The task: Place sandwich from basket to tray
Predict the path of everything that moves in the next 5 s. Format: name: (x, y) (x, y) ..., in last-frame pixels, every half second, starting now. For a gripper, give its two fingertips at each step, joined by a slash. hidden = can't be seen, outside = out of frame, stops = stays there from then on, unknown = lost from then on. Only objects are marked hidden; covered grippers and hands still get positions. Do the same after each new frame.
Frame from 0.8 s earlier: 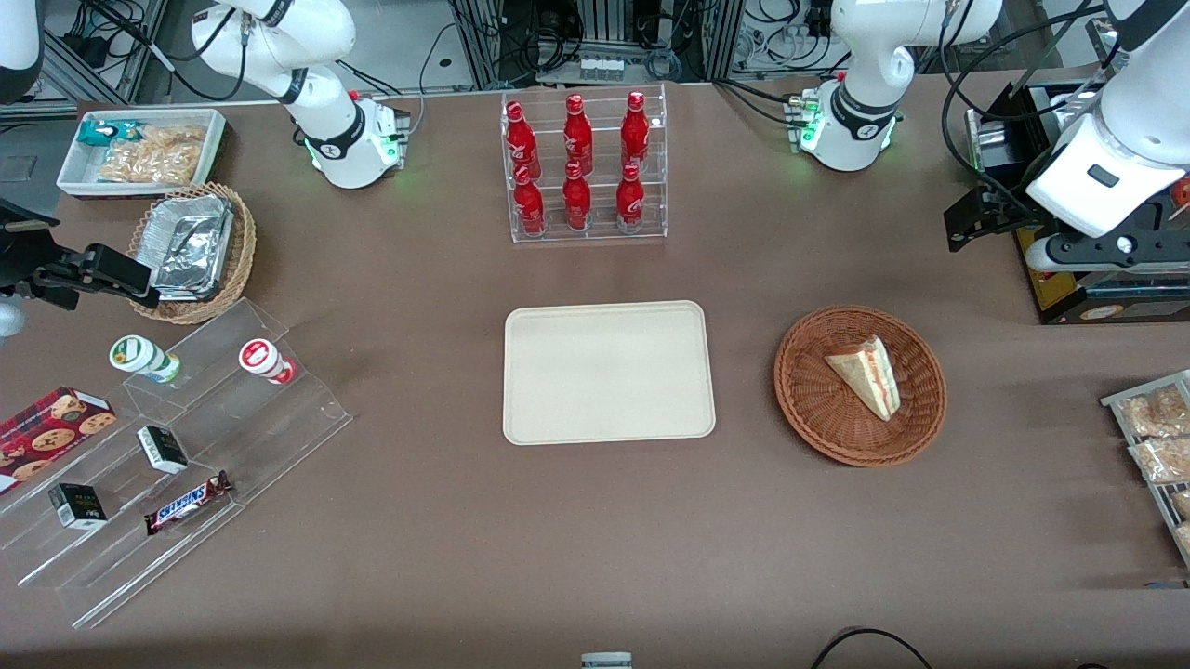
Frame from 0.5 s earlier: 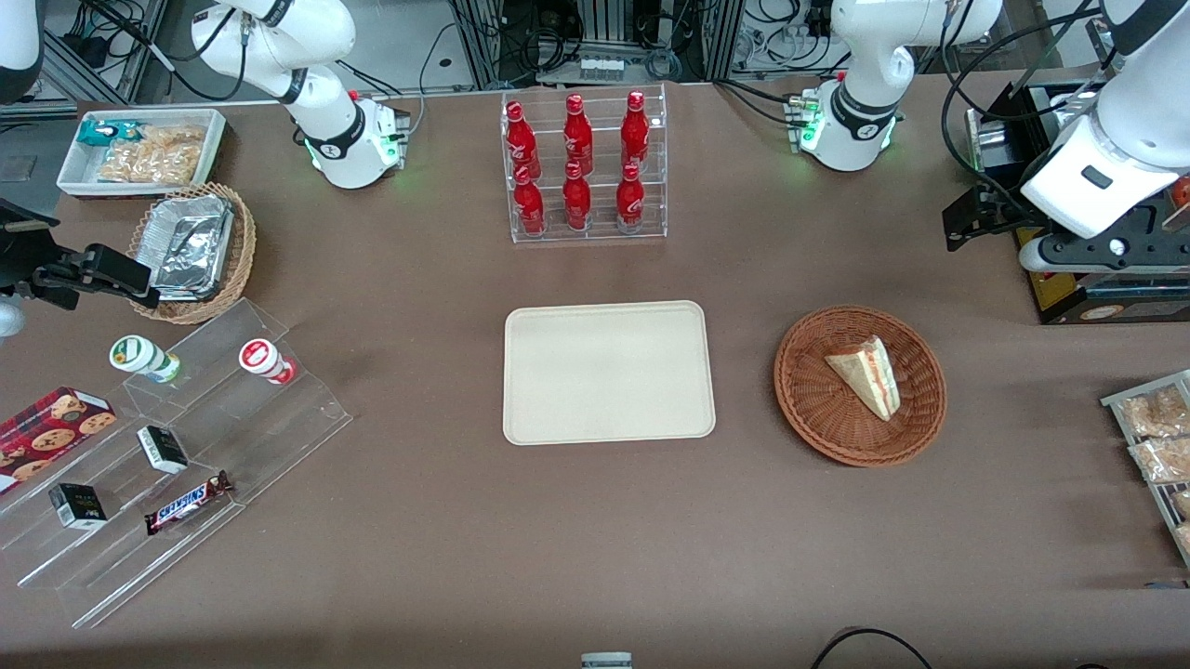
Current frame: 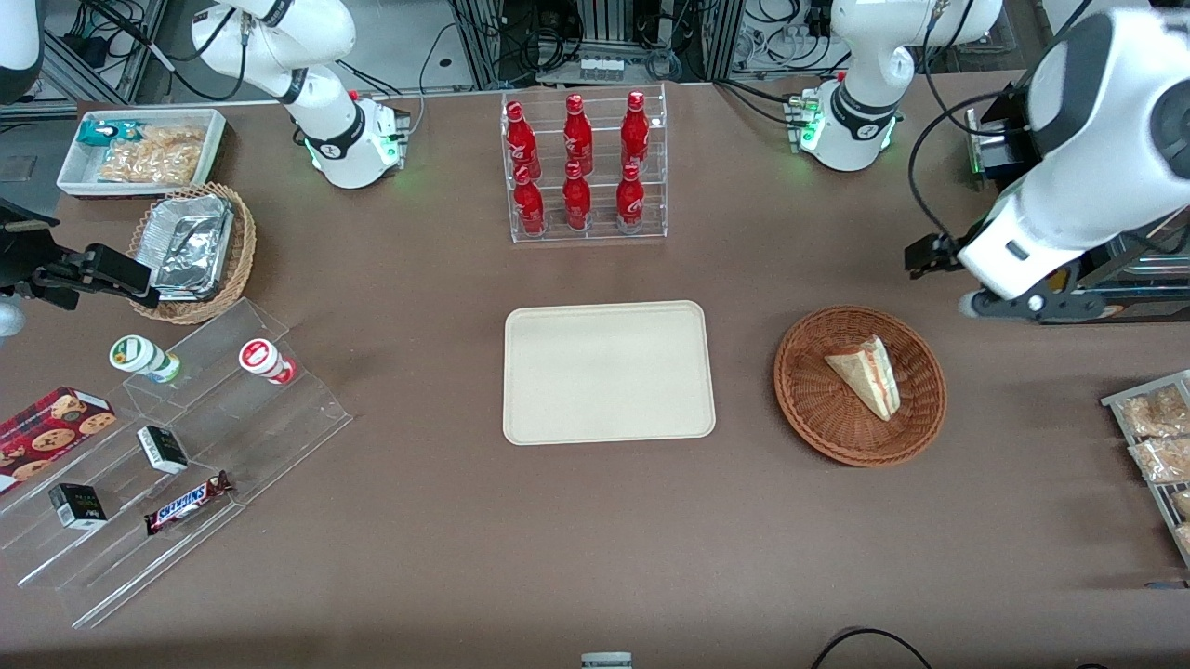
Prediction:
triangular sandwich: (866, 375) (866, 375) (866, 375) (866, 375) (866, 375) (866, 375) (866, 375) (862, 379) (781, 378) (687, 376) (626, 374)
gripper: (915, 273)/(985, 274) (875, 309)/(935, 311) (862, 330)/(916, 322) (862, 352)/(904, 326) (861, 369)/(891, 333) (854, 371)/(882, 335) (856, 374)/(871, 350) (860, 369)/(869, 358) (774, 361)/(781, 355) (674, 351)/(682, 348) (613, 345)/(622, 343)

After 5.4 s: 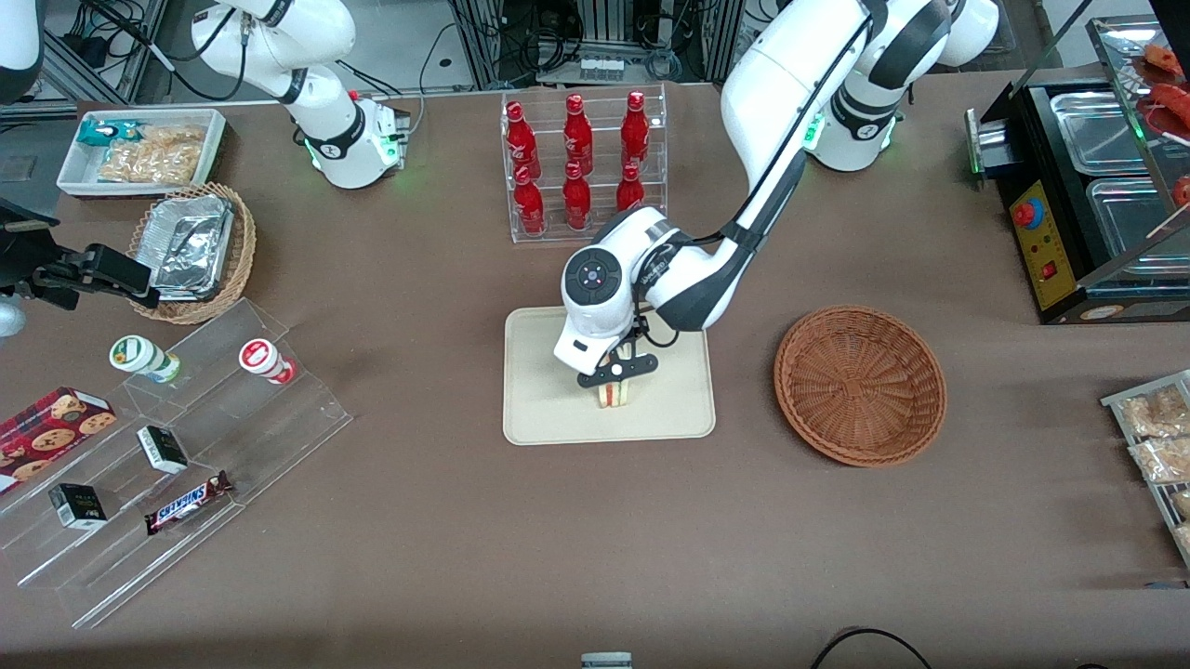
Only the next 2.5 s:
gripper: (605, 349)/(617, 346) (592, 355)/(619, 346) (572, 356)/(622, 341) (637, 352)/(691, 329) (736, 357)/(793, 336) (847, 300)/(915, 293)

